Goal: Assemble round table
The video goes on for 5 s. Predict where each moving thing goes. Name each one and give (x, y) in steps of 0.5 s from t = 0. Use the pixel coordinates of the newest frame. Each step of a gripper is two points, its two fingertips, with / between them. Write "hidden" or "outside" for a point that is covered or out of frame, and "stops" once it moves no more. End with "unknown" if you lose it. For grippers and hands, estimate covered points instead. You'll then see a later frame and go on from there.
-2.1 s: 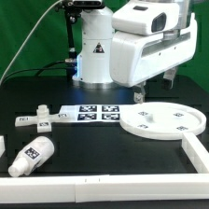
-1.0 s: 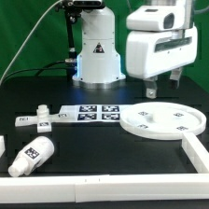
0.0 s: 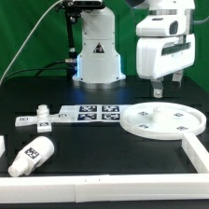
white round tabletop: (163, 120) (163, 120) (163, 120) (162, 121) (145, 119) (135, 123) (128, 134) (128, 141) (132, 152) (134, 156) (134, 156)
gripper: (162, 96)/(175, 90) (161, 103)/(174, 96) (159, 120)/(171, 112) (161, 119)/(168, 114) (139, 116)/(144, 111) (135, 117)/(140, 112) (130, 134)/(134, 125) (129, 136)/(134, 127) (134, 158)/(138, 146) (134, 160)/(139, 145) (114, 142)/(128, 127)

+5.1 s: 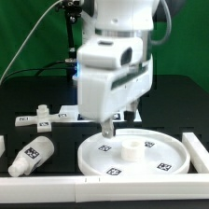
white cylindrical table leg: (33, 156) (33, 156) (33, 156) (33, 156) (33, 156) (33, 156) (34, 155) (38, 153) (49, 152) (56, 151) (56, 151)
gripper: (110, 133)/(127, 120) (120, 125)/(138, 111) (83, 129)/(115, 115) (80, 128)/(118, 119) (39, 130)/(80, 129) (18, 145)/(55, 149) (15, 160)/(47, 168) (23, 162)/(40, 167) (42, 143)/(42, 143) (44, 142)/(45, 142) (37, 151)/(72, 150)

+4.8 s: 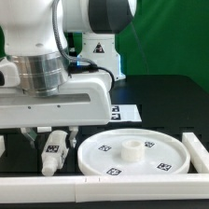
white cylindrical table leg: (56, 151) (56, 151) (55, 150) (54, 148) (71, 111) (83, 111) (106, 111) (109, 111) (112, 112) (117, 112) (124, 114)
gripper: (41, 147)/(65, 147) (35, 158)/(72, 157) (34, 159)/(70, 158) (43, 153)/(61, 152) (67, 116)/(84, 114) (89, 116)/(104, 113) (106, 116)/(118, 112) (116, 106)/(123, 102) (117, 111)/(119, 107) (122, 114)/(118, 111) (136, 115)/(126, 112)

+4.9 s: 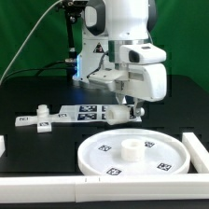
white cylindrical table leg: (124, 114) (124, 115) (131, 117) stops
gripper: (135, 115)/(126, 112) (136, 115)/(124, 113) (141, 116)/(127, 116) (143, 116)/(124, 116) (150, 111)/(122, 111) (149, 100)/(128, 98) (142, 97)/(134, 95) (141, 101)/(148, 98) (132, 111)/(155, 107) (119, 113)/(149, 109) (114, 113)/(145, 112)

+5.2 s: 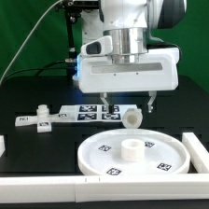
white cylindrical table leg: (133, 117) (133, 117) (133, 117) (133, 117) (132, 117) (132, 117) (130, 114) (133, 97) (136, 97) (140, 97) (131, 102)
gripper: (114, 113)/(145, 113) (125, 112)/(155, 112) (118, 109)/(148, 108) (119, 111)/(149, 110) (119, 113)/(148, 114) (118, 118)/(146, 120) (123, 119)/(140, 120) (125, 99)/(144, 98) (125, 97)/(145, 95) (129, 98)/(152, 95) (115, 102)/(139, 101)

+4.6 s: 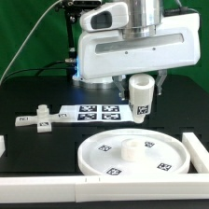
white cylindrical table leg: (141, 97) (129, 104) (123, 109) (129, 113) (135, 117) (134, 119) (133, 122) (135, 129) (134, 128) stops
gripper: (126, 100)/(149, 97) (111, 102)/(135, 101) (114, 106)/(138, 105) (123, 111)/(146, 110) (123, 114)/(146, 113) (122, 116)/(146, 115) (120, 117)/(144, 117) (123, 125)/(146, 125) (120, 126)/(152, 125) (119, 118)/(155, 114) (117, 123)/(154, 117)

